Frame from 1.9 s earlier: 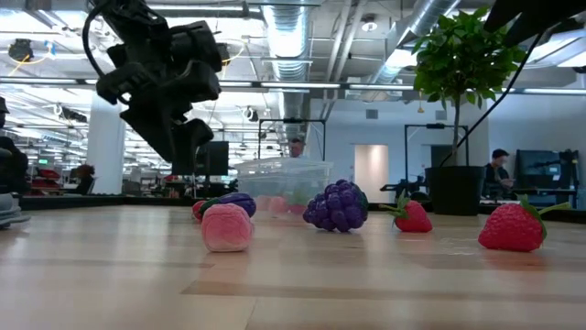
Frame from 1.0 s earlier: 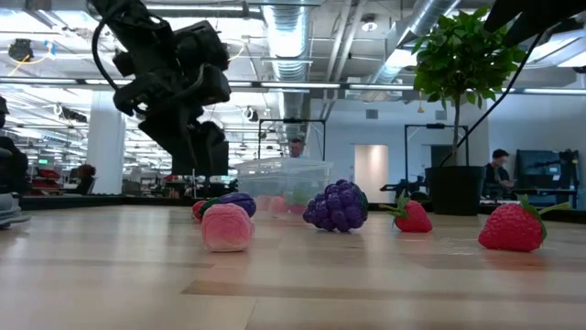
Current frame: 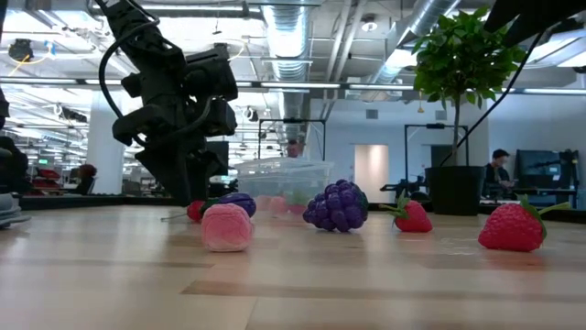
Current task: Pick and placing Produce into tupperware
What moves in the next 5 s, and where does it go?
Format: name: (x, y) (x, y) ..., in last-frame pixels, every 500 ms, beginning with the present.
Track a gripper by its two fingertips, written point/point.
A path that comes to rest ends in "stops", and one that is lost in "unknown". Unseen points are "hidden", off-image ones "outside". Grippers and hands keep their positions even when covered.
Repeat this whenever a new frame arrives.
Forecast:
red cherry with stem: (197, 211) (197, 211) (197, 211) (197, 211) (197, 211) (197, 211) (198, 211) (200, 212) (196, 211) (209, 188) (243, 148)
robot's left gripper: (203, 211)/(187, 204) (208, 210)/(192, 204) (208, 210)/(190, 205) (208, 211)/(191, 208) (207, 211)/(190, 208) (205, 211)/(192, 209) (204, 211)/(194, 209) (203, 210)/(195, 209) (201, 210)/(193, 209) (211, 191)/(204, 189) (246, 146)/(241, 144)

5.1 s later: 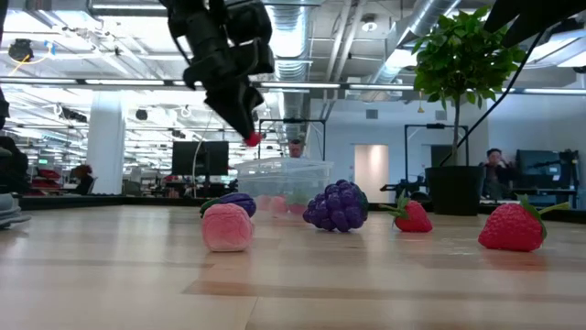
red cherry with stem: (252, 139) (269, 128) (275, 127) (276, 156) (279, 163) (284, 163) (287, 175) (287, 200) stops
robot's left gripper: (253, 139)/(249, 137) (270, 126)/(268, 125) (277, 123)/(276, 123) (275, 159)/(275, 159) (283, 161)/(283, 162) (284, 160)/(285, 161) (285, 159)/(286, 160) (285, 156)/(285, 157) (272, 135)/(271, 132) (240, 139)/(235, 130) (233, 136)/(226, 126)
robot's right gripper: (488, 32)/(505, 47) (488, 32)/(505, 47) (488, 33)/(505, 47) (488, 32)/(505, 47) (487, 32)/(505, 47) (487, 32)/(505, 47) (487, 32)/(505, 47) (487, 32)/(506, 47) (483, 32)/(501, 46) (472, 37)/(489, 49) (470, 54)/(489, 63)

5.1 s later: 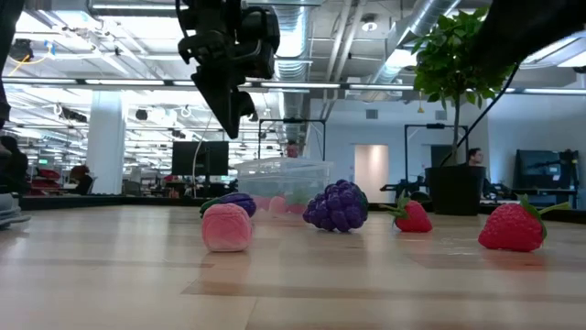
purple toy eggplant: (230, 206) (230, 206) (230, 206) (230, 206) (230, 207) (230, 208) (231, 208) (229, 208) (226, 207) (236, 190) (262, 151)
robot's left gripper: (232, 136)/(225, 126) (220, 154)/(214, 144) (220, 180)/(224, 174) (243, 175)/(249, 168) (238, 184)/(246, 179) (233, 209)/(239, 207) (234, 211)/(239, 209) (229, 215)/(233, 213) (228, 214)/(230, 212) (227, 210)/(229, 208) (250, 173)/(252, 168)
robot's right gripper: (469, 67)/(488, 75) (460, 95)/(484, 104) (467, 72)/(492, 84) (472, 73)/(495, 81) (472, 73)/(496, 81) (476, 71)/(499, 80) stops

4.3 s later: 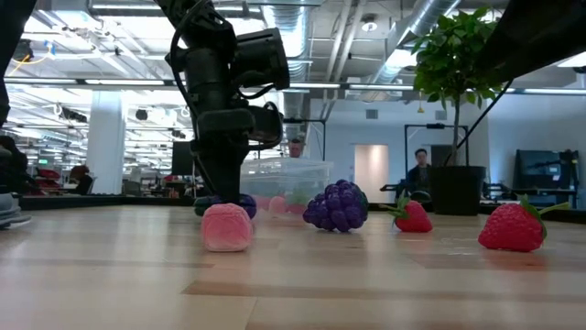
purple toy eggplant: (226, 206) (251, 167) (277, 127) (285, 111) (277, 126) (278, 141) (277, 157) (275, 179) (274, 194) stops
robot's left gripper: (228, 214)/(230, 212) (234, 193)/(235, 189) (282, 133)/(284, 126) (284, 119)/(286, 117) (274, 130)/(277, 129) (281, 148)/(283, 147) (279, 161)/(282, 160) (278, 161)/(282, 160) (261, 133)/(262, 125) (235, 62)/(234, 48) (164, 47)/(154, 22)
robot's right gripper: (477, 71)/(500, 80) (477, 71)/(500, 80) (477, 71)/(500, 80) (477, 71)/(500, 80) (477, 71)/(500, 80) (470, 74)/(494, 83) (473, 77)/(498, 87) (473, 77)/(498, 87) (472, 77)/(497, 87) (471, 76)/(496, 86) (460, 75)/(485, 83)

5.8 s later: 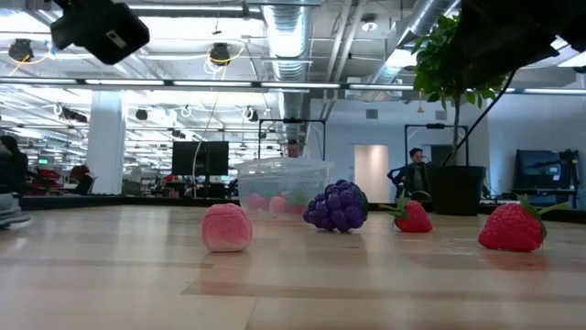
robot's left gripper: (58, 40)/outside outside outside outside outside outside outside outside outside outside (23, 182)/outside
robot's right gripper: (439, 78)/(465, 86) (473, 66)/(493, 75) (509, 51)/(522, 63) (513, 50)/(525, 62) (517, 49)/(528, 60) (519, 48)/(530, 60) (519, 48)/(529, 60) (519, 48)/(529, 60) (520, 49)/(530, 60) (520, 49)/(530, 59) (525, 49)/(534, 60)

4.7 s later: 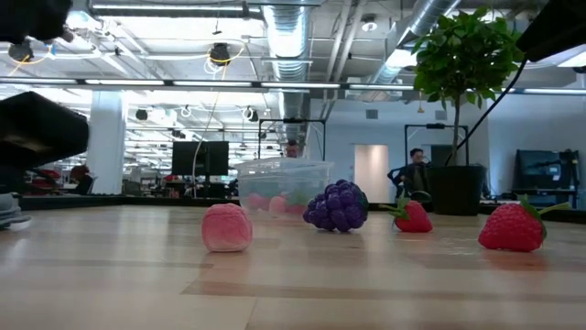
red toy strawberry: hidden (140, 113) (211, 95) (255, 101) (265, 119) (266, 139) (267, 160) (266, 186) (266, 198) stops
robot's left gripper: outside (124, 140)/(89, 128) (228, 97)/(222, 90) (260, 106)/(260, 104) (271, 118)/(274, 116) (266, 163)/(269, 163) (269, 163)/(273, 163) (270, 163)/(275, 162) (274, 119)/(271, 109) (230, 59)/(217, 39) (176, 3)/outside
robot's right gripper: (520, 50)/(530, 59) (529, 50)/(538, 60) (529, 49)/(538, 61) (526, 50)/(536, 63) (510, 55)/(525, 69) (495, 58)/(513, 75) (487, 58)/(508, 76) (485, 53)/(507, 76) (531, 80)/(550, 100) (560, 97)/(574, 131) (570, 157)/(550, 156)

